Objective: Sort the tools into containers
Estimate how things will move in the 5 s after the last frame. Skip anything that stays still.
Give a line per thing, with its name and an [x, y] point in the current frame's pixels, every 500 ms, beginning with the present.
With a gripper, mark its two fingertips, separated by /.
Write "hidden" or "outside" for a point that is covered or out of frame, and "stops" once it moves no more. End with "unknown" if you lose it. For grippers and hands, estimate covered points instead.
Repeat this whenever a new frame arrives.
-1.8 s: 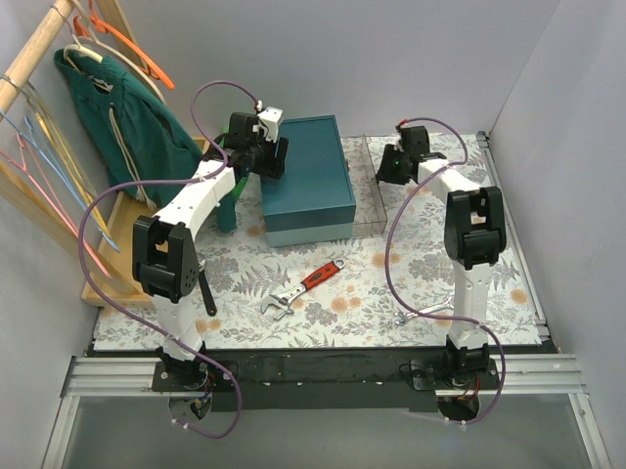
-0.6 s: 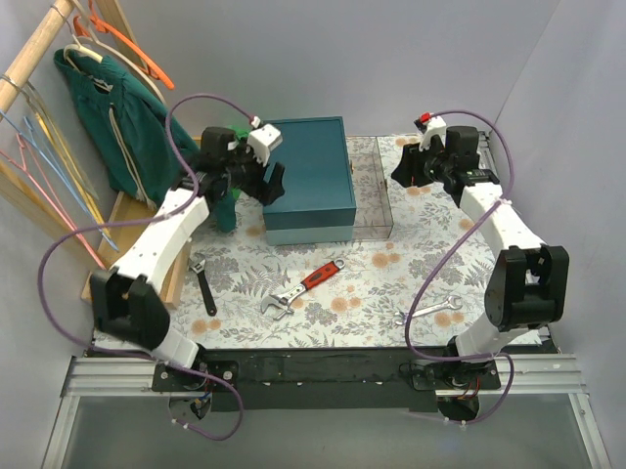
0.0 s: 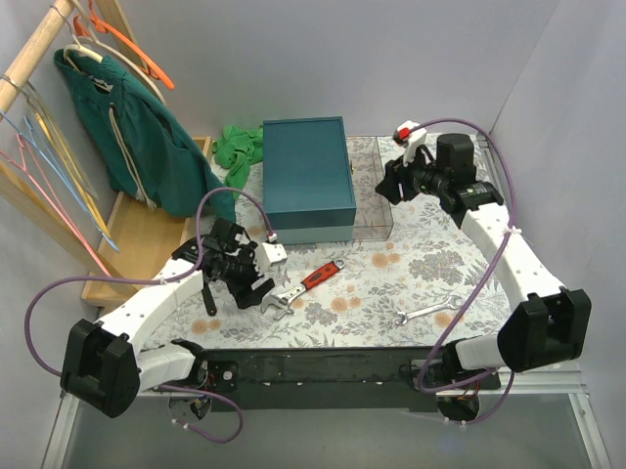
red-handled adjustable wrench: [302, 287] [302, 287] [304, 287] [304, 291] [305, 296] [305, 303] [314, 286] [338, 246] [347, 225] [356, 204] [364, 184]
robot's left gripper: [251, 278]/[261, 303] [253, 287]/[266, 310] [261, 293]/[270, 306] [264, 299]/[269, 306] [262, 305]/[266, 312] [269, 306]/[272, 312] [269, 292]/[276, 304] [279, 204]/[292, 224] [278, 183]/[295, 201] [274, 175]/[293, 193] [270, 174]/[290, 191]
robot's right gripper: [376, 188]/[390, 177] [374, 207]/[387, 194] [366, 245]/[375, 229] [343, 290]/[339, 268] [327, 303]/[318, 282] [314, 309]/[305, 292] [311, 299]/[310, 297] [351, 238]/[351, 235] [369, 183]/[372, 182] [368, 158]/[370, 158] [359, 187]/[361, 188]

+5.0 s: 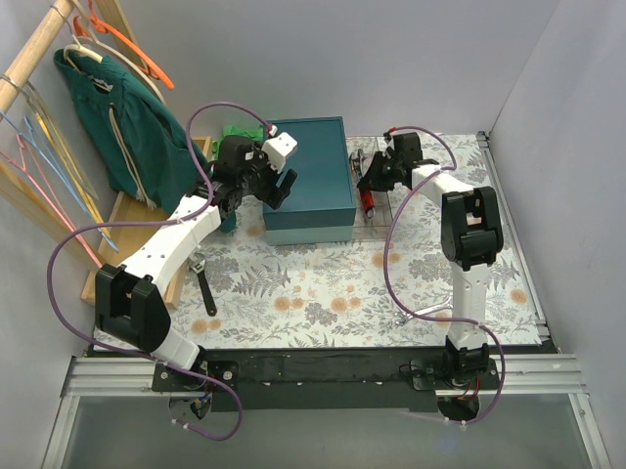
red-handled adjustable wrench: [364, 184] [362, 194] stops
black-handled adjustable wrench: [204, 287] [204, 287] [204, 287] [207, 288] [212, 288] [226, 286] [241, 287] [244, 292] [244, 292] [246, 286] [259, 281]
robot's left gripper: [270, 174]/[290, 192] [255, 180]/[280, 195] [217, 234]/[241, 244] [196, 274]/[219, 280] [208, 293]/[219, 296] [217, 290]/[225, 294] [235, 282]/[239, 287] [237, 272]/[247, 283] [247, 280]/[257, 291] [254, 274]/[262, 279] [261, 282]/[266, 288]
robot's right gripper: [360, 185]/[362, 186] [351, 175]/[369, 180] [379, 161]/[402, 163] [384, 184]/[407, 183] [380, 180]/[403, 176] [376, 181]/[399, 175] [356, 201]/[373, 190] [323, 261]/[325, 236] [326, 253]/[330, 227] stops

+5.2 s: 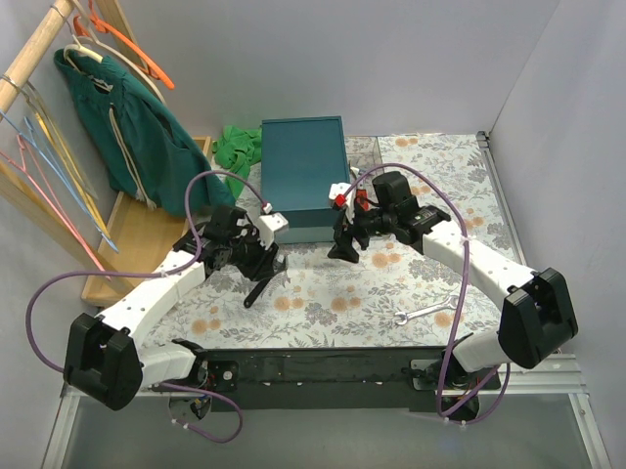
black-handled adjustable wrench: [265, 280] [277, 282] [282, 283] [282, 285] [286, 289] [293, 292] [304, 288] [318, 293] [374, 268] [386, 184] [373, 183]
robot's left gripper: [269, 268]/[274, 274] [286, 243]/[291, 248] [272, 281]/[280, 290] [278, 284]/[281, 289] [285, 291]/[289, 296] [290, 292]/[294, 295] [298, 288]/[303, 290] [308, 291]/[311, 293] [321, 251]/[327, 258] [318, 198]/[329, 208] [297, 191]/[309, 201]
robot's right gripper: [327, 254]/[333, 228] [331, 228]/[342, 209] [333, 251]/[346, 235] [320, 270]/[335, 258] [316, 271]/[332, 265] [318, 275]/[336, 276] [316, 276]/[330, 283] [319, 273]/[320, 274] [375, 240]/[377, 240] [387, 145]/[389, 145] [364, 165]/[370, 164]

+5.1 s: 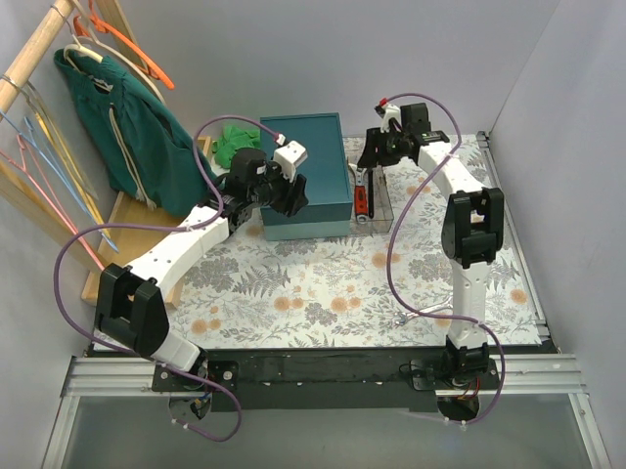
silver open-ended spanner: [428, 310] [428, 310] [428, 310] [428, 310] [431, 311] [431, 310] [427, 307] [413, 298] stops
robot's left gripper: [296, 191]/[309, 201] [309, 189]/[321, 201] [389, 244]/[392, 260] [410, 287]/[413, 303] [422, 304]/[425, 319] [418, 308]/[420, 318] [409, 304]/[412, 309] [398, 298]/[399, 301] [383, 290]/[389, 301] [375, 288]/[379, 300] [379, 293]/[381, 299]
robot's right gripper: [359, 165]/[370, 163] [384, 157]/[401, 155] [469, 200]/[491, 202] [497, 225]/[522, 225] [510, 231]/[534, 232] [505, 229]/[529, 228] [480, 255]/[496, 238] [439, 314]/[448, 290] [451, 281]/[461, 256] [459, 272]/[468, 248] [478, 235]/[493, 214]

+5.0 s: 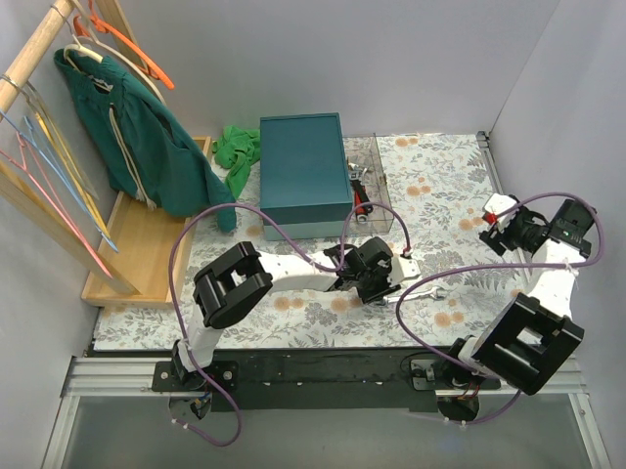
silver open-ended spanner: [414, 297] [412, 296] [411, 300] [410, 304] [409, 293] [430, 246] [395, 180] [380, 158] [361, 180] [360, 180] [354, 180]
robot's left gripper: [378, 291]/[380, 300] [381, 295]/[382, 297] [378, 302]/[379, 304] [377, 306]/[377, 307] [373, 290]/[376, 297] [371, 200]/[381, 213] [327, 187]/[342, 200] [318, 163]/[337, 179] [294, 146]/[316, 161] [283, 157]/[285, 158] [291, 165]/[293, 166]
robot's right gripper: [479, 233]/[494, 212] [459, 273]/[468, 248] [427, 315]/[433, 289] [421, 304]/[425, 284] [423, 293]/[423, 293] [453, 243]/[453, 243] [401, 186]/[401, 186] [383, 168]/[383, 168] [378, 166]/[383, 168] [393, 174]/[393, 174] [374, 185]/[374, 185]

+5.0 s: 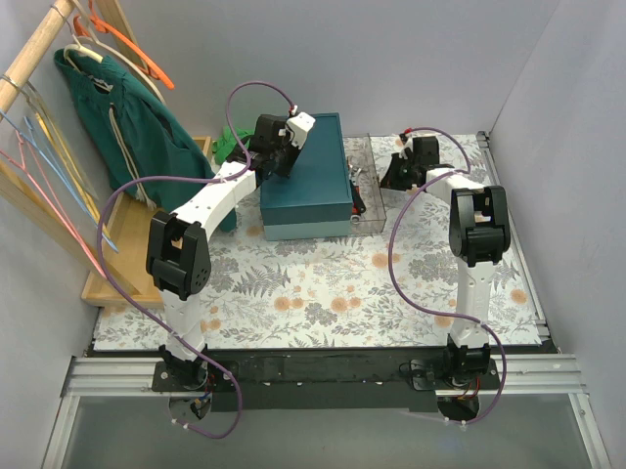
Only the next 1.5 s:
clear plastic drawer: [360, 185] [326, 185] stops
robot's left gripper: [290, 165]/[292, 166] [294, 166]/[296, 168] [294, 122]/[320, 138] [298, 117]/[327, 136]
robot's right gripper: [379, 185]/[379, 185] [347, 185]/[347, 185] [378, 173]/[401, 175] [399, 170]/[430, 169]

